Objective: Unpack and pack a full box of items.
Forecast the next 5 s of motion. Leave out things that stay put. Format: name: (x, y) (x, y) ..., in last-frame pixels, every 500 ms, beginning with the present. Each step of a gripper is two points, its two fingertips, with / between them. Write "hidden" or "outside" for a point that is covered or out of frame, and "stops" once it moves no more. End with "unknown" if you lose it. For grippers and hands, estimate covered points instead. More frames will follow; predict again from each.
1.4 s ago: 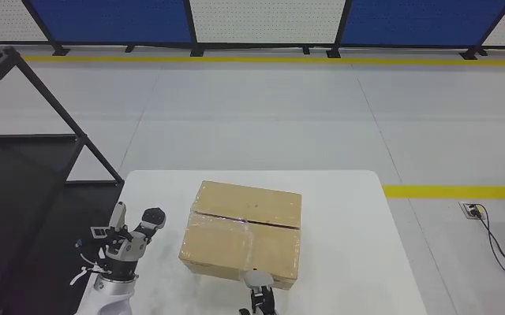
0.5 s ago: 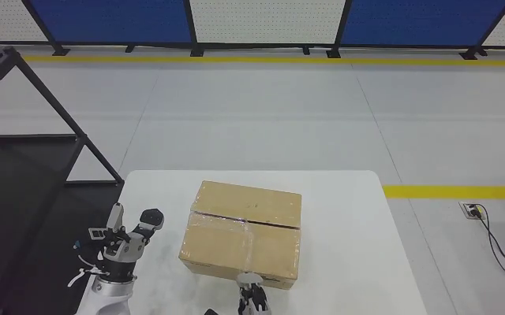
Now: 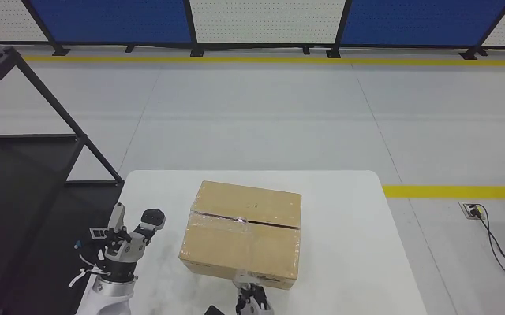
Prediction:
robot's left gripper: (158, 211)/(116, 205) (156, 213)/(112, 208) (157, 214)/(113, 208) (155, 214)/(111, 208) (155, 213)/(111, 208) (161, 213)/(119, 207) (158, 214)/(115, 207) (160, 213)/(118, 206) (161, 213)/(119, 207) (158, 220)/(125, 218) (147, 225)/(99, 220)
robot's right gripper: (239, 276)/(240, 275) (244, 266)/(244, 266) (250, 249)/(250, 249) (265, 230)/(265, 230) (275, 226)/(275, 226) (280, 220)/(280, 220) (292, 223)/(292, 223) (301, 229)/(301, 229) (287, 237)/(329, 223) (285, 236)/(339, 215) (246, 229)/(278, 224)

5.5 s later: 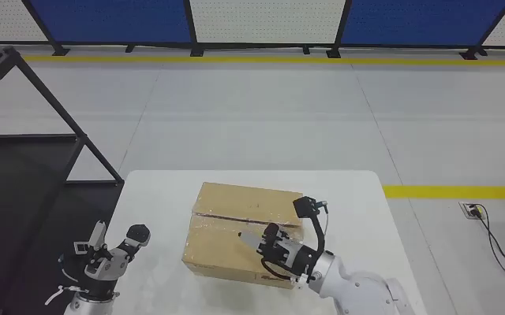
robot's left gripper: (145, 227)/(98, 223) (146, 227)/(99, 216) (151, 227)/(106, 213) stops
robot's right gripper: (239, 234)/(267, 231) (194, 201)/(215, 220) (176, 201)/(204, 221) (168, 192)/(199, 215) (183, 192)/(213, 217) (210, 192)/(235, 221) (247, 191)/(264, 224) (282, 194)/(290, 229) (305, 195)/(306, 231) (310, 196)/(308, 232) (285, 186)/(284, 216)

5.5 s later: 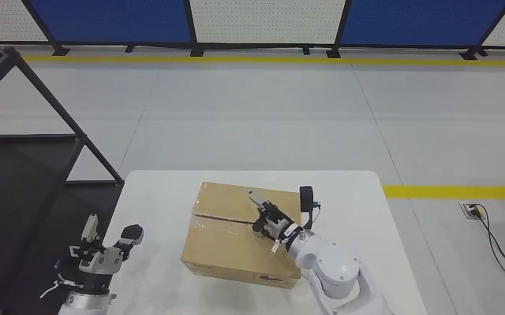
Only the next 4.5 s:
robot's left gripper: (138, 227)/(90, 215) (139, 227)/(91, 215) (130, 228)/(79, 217) (126, 228)/(74, 218) (122, 230)/(68, 221) (129, 229)/(77, 218) (138, 228)/(89, 216) (144, 228)/(97, 215) stops
robot's right gripper: (251, 189)/(258, 222) (234, 194)/(246, 226) (203, 191)/(221, 221) (178, 190)/(198, 220) (172, 186)/(192, 216) (204, 185)/(219, 216) (258, 189)/(262, 221) (306, 198)/(298, 229) (331, 201)/(315, 227) (331, 201)/(315, 227)

